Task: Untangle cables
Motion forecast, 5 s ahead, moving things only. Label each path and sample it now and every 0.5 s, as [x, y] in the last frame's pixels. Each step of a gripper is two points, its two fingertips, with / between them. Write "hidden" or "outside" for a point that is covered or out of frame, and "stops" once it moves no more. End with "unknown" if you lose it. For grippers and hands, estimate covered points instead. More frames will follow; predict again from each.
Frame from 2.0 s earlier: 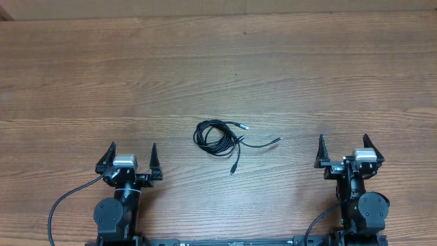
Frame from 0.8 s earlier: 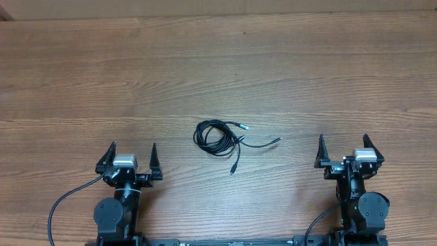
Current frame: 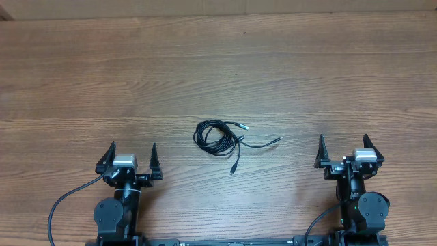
robot's left gripper: [116, 144]/[153, 144] [116, 144]/[154, 144] [114, 144]/[151, 144] [126, 139]/[162, 144] [122, 117]/[160, 123] [125, 94]/[163, 98] [149, 94]/[180, 100] [156, 104]/[189, 109] [159, 109]/[191, 113] [173, 113]/[204, 120] [182, 121]/[212, 123]

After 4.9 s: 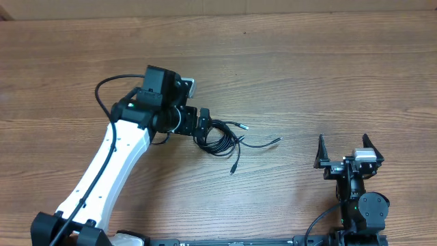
black cable bundle: [221, 139] [221, 139] [221, 139] [221, 139] [220, 139] [218, 136] [216, 133] [213, 130] [217, 126] [221, 126] [223, 130]
robot's left gripper: [180, 120]/[211, 123] [183, 122]/[214, 117] [189, 123]/[213, 115] [195, 128]/[214, 132] [187, 131]/[202, 135] [193, 134]/[193, 134] [193, 122]/[194, 122] [186, 121]/[186, 122] [187, 120]/[188, 120] [185, 136]/[208, 125] [193, 102]/[204, 106]
robot's right gripper: [322, 137]/[362, 136] [322, 137]/[362, 136] [322, 137]/[362, 136] [322, 137]/[362, 136] [322, 137]/[362, 136] [322, 137]/[362, 136] [322, 137]/[362, 136] [322, 136]/[361, 135] [287, 158]/[304, 145] [291, 155]/[292, 156] [291, 155]/[292, 156]

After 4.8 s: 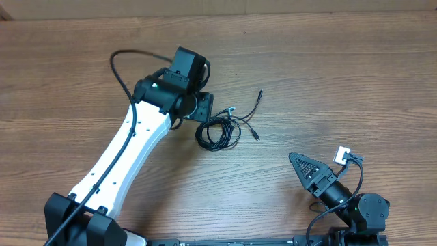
black cable bundle: [223, 130] [223, 129] [223, 129] [223, 124] [228, 107] [235, 104] [242, 110] [250, 117] [248, 133] [244, 143] [244, 142]
robot's left gripper: [186, 106]/[207, 109] [197, 114]/[205, 119] [203, 124]/[205, 125] [203, 125]/[203, 125] [209, 107]/[210, 107] [216, 110]/[216, 110] [229, 120]/[229, 120] [234, 125]/[234, 125] [246, 110]/[246, 110] [233, 97]/[233, 97] [218, 105]/[226, 107]
robot's right gripper: [291, 155]/[292, 156] [292, 153]/[293, 155] [292, 153]/[294, 155] [290, 155]/[295, 153] [286, 152]/[295, 162] [262, 137]/[269, 145] [251, 126]/[257, 133] [248, 130]/[249, 130] [245, 134]/[245, 133] [239, 157]/[240, 156] [242, 139]/[244, 139]

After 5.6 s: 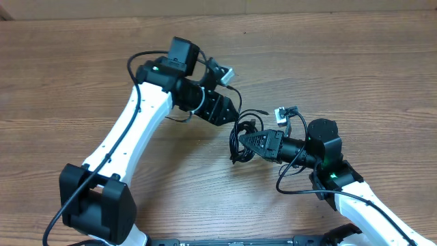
black cable bundle: [244, 137] [243, 136] [227, 125] [218, 120] [217, 123] [219, 134] [220, 139] [218, 139] [216, 138] [214, 139] [211, 140]
robot's left gripper: [224, 111]/[238, 117] [232, 109]/[245, 117] [217, 100]/[218, 100] [203, 97]/[204, 97] [203, 103]/[203, 103] [189, 118]/[218, 114] [191, 131]/[214, 123] [179, 125]/[200, 111] [170, 123]/[193, 107] stops
robot's right gripper: [241, 139]/[243, 140] [239, 140]/[239, 140] [238, 143]/[238, 142] [239, 143]/[242, 145] [238, 137]/[243, 137] [252, 134]/[267, 137] [251, 136]/[276, 136] [229, 151]/[246, 145] [223, 143]/[238, 139] [222, 146]/[236, 143] [213, 137]/[227, 133]

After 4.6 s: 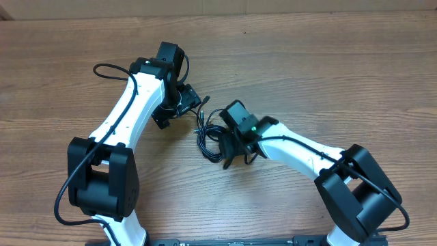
black cable bundle: [213, 139] [211, 140] [209, 140] [207, 140] [207, 137] [205, 137] [223, 134] [240, 128] stops
robot's left gripper: [170, 123]/[194, 107] [170, 123]/[194, 107] [171, 123]/[193, 109] [176, 126]/[201, 113] [180, 130]/[206, 118] [186, 121]/[203, 114] [191, 115]/[191, 115] [183, 118]/[199, 111] [190, 116]/[214, 107] [178, 113]/[206, 102] [177, 112]/[206, 100]
robot's right gripper: [224, 148]/[241, 144] [215, 141]/[229, 137] [223, 141]/[224, 141] [218, 148]/[218, 148] [219, 132]/[219, 132] [211, 128]/[211, 128] [234, 109]/[234, 109] [250, 116]/[269, 123] [254, 119]/[272, 117] [248, 120]/[256, 114] [247, 126]/[255, 119]

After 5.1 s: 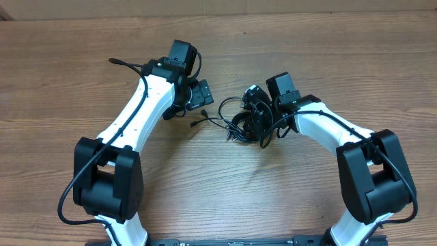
black cable bundle: [244, 127] [244, 126] [242, 126] [231, 133] [224, 143] [224, 143] [224, 143] [224, 143] [216, 139] [203, 130] [202, 135]
robot's left gripper: [177, 112]/[206, 100] [177, 112]/[206, 100] [178, 111]/[206, 99] [181, 111]/[210, 99] [182, 112]/[211, 99] [182, 130]/[212, 119] [169, 143]/[198, 122] [200, 137]/[217, 119] [205, 130]/[206, 130] [195, 111]/[195, 111] [195, 117]/[195, 117]
robot's right gripper: [246, 127]/[256, 119] [247, 122]/[257, 113] [249, 123]/[255, 117] [246, 127]/[246, 127] [231, 123]/[231, 123] [243, 129]/[249, 130] [263, 132]/[286, 139] [271, 130]/[296, 142] [260, 129]/[283, 140] [222, 146]/[241, 142] [209, 134]/[221, 129]

